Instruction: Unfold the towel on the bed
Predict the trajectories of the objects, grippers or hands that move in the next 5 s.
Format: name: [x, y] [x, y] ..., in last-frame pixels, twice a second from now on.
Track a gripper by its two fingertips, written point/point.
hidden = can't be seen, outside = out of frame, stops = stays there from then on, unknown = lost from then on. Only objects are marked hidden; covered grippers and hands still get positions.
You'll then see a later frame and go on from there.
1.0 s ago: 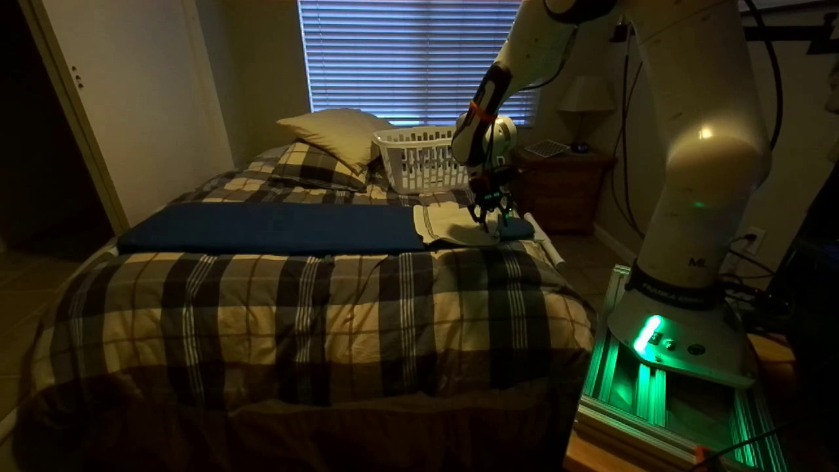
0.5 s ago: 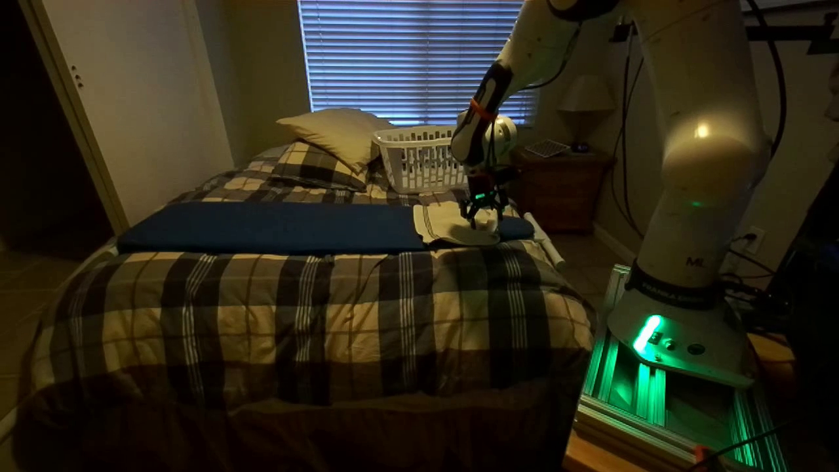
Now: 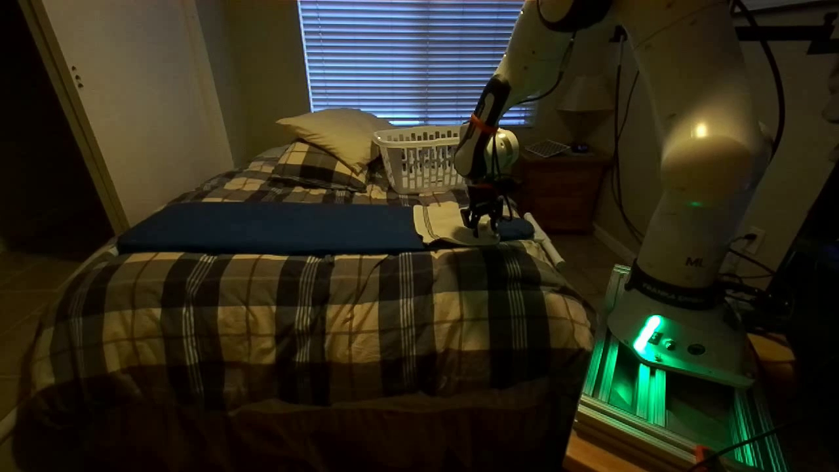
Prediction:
white striped towel: [456, 224] [456, 224] [456, 223] [463, 226] [463, 226] [465, 226] [467, 226] stops
gripper: [494, 229]/[477, 236] [490, 235]/[485, 237] [496, 226]/[494, 227] [511, 226]/[506, 229] [513, 225]/[503, 229] [507, 224]/[505, 225] [511, 220]/[510, 221] [531, 216]/[525, 221] [531, 209]/[514, 223] [510, 185]/[487, 196] [489, 167]/[466, 173]

